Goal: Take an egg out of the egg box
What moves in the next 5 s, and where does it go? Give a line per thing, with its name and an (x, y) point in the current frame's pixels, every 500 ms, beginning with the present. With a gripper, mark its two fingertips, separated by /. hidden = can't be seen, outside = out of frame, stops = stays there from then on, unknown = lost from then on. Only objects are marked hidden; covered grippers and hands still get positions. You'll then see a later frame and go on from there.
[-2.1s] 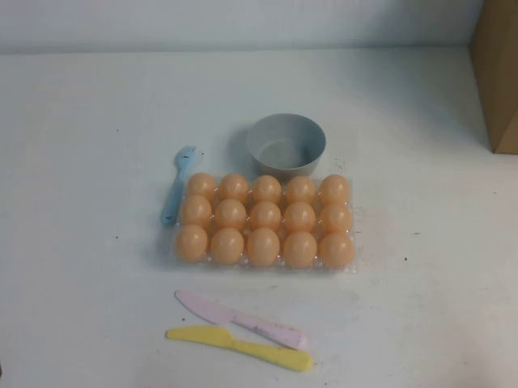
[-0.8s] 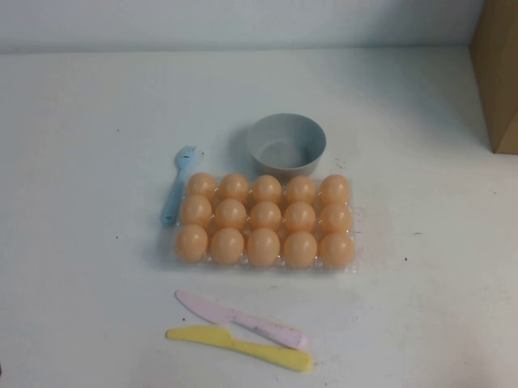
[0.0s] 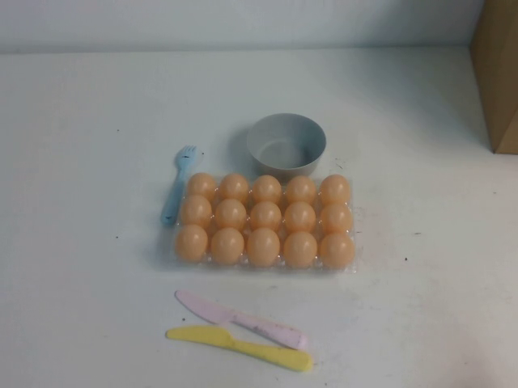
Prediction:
brown egg: (227, 246) (227, 246) (227, 246) (227, 246) (227, 246) (227, 246) (227, 246) (228, 245) (226, 244) (226, 243) (226, 234)
robot's left gripper: outside (30, 309)/(30, 309) (90, 229)/(90, 229) (150, 199)/(150, 199) (178, 217)/(178, 217) (215, 223)/(218, 258) (223, 208)/(225, 244) (224, 225)/(226, 260) (225, 228)/(226, 263) (225, 227)/(227, 261) (226, 228)/(227, 256)

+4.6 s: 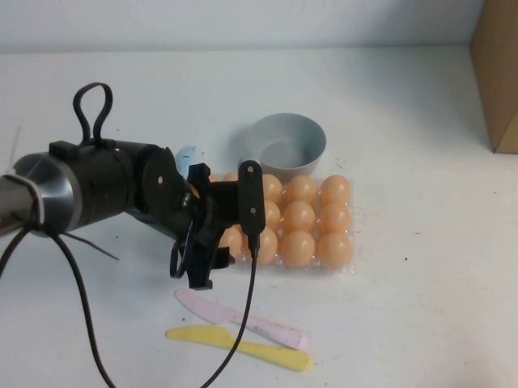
brown egg: (226, 243) (226, 232) (225, 227) (224, 233) (225, 241) stops
robot's left gripper: (226, 228)/(227, 259) (226, 224)/(227, 251) (223, 213)/(224, 238) (223, 224)/(224, 249) (224, 224)/(225, 249) (223, 225)/(226, 257) (224, 221)/(227, 254) (225, 228)/(229, 260) (226, 232)/(229, 255) (225, 227)/(227, 238) (223, 220)/(225, 239)

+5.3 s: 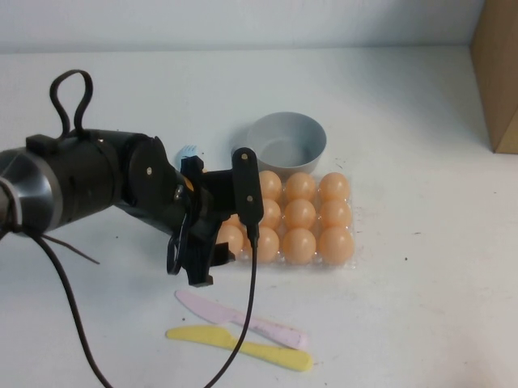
brown egg: (227, 242) (227, 242) (227, 241) (228, 239) (231, 224) (272, 118) (295, 124) (287, 124) hidden (270, 150) (270, 150)
robot's left gripper: (223, 222)/(227, 255) (225, 226)/(229, 257) (227, 230)/(229, 254) (227, 227)/(230, 251) (227, 212)/(230, 237) (263, 104)/(275, 128) (290, 115)/(303, 133) (282, 113)/(295, 132) (279, 109)/(297, 133) (254, 114)/(258, 118) (160, 172)/(160, 172)

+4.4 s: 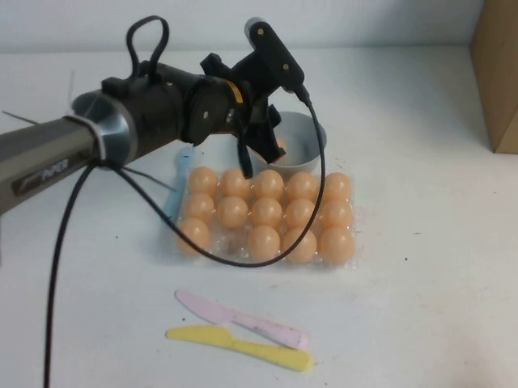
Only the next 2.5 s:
robot's left gripper: (264, 106)/(273, 119) (180, 152)/(180, 152) (95, 241)/(96, 241) (58, 313)/(58, 314) (58, 383)/(58, 383) outside

